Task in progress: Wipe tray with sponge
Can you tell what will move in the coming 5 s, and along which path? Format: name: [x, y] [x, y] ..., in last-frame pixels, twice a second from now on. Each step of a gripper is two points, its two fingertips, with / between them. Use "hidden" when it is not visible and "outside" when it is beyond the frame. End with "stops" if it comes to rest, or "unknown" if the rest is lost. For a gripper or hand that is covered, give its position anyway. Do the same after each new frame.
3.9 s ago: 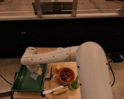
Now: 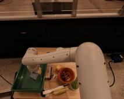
blue sponge: [34, 76] [34, 76] [34, 76] [35, 75] [37, 74] [34, 76] [32, 77] [37, 75] [32, 75] [29, 77] [37, 76]
robot's right gripper: [35, 74]/[34, 73] [35, 74]/[34, 73] [35, 74]/[34, 74] [36, 74]/[35, 74] [37, 73]/[36, 73] [33, 73]/[32, 73] [32, 76]/[31, 76] [38, 73]/[38, 73] [32, 74]/[31, 73] [29, 77]/[28, 77] [37, 75]/[36, 75]

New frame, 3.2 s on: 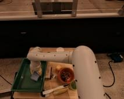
blue sponge: [35, 77] [35, 75] [31, 75] [32, 77] [37, 75] [34, 74] [29, 76] [31, 78] [31, 76] [31, 74] [31, 73]
robot's right gripper: [35, 76]/[35, 75] [38, 73]/[37, 72] [29, 75]/[29, 75] [32, 77]/[31, 77] [38, 74]/[37, 74] [32, 73]/[31, 73] [27, 77]/[26, 77] [32, 77]/[31, 77] [33, 73]/[33, 73] [31, 72]/[30, 72] [31, 72]/[30, 72]

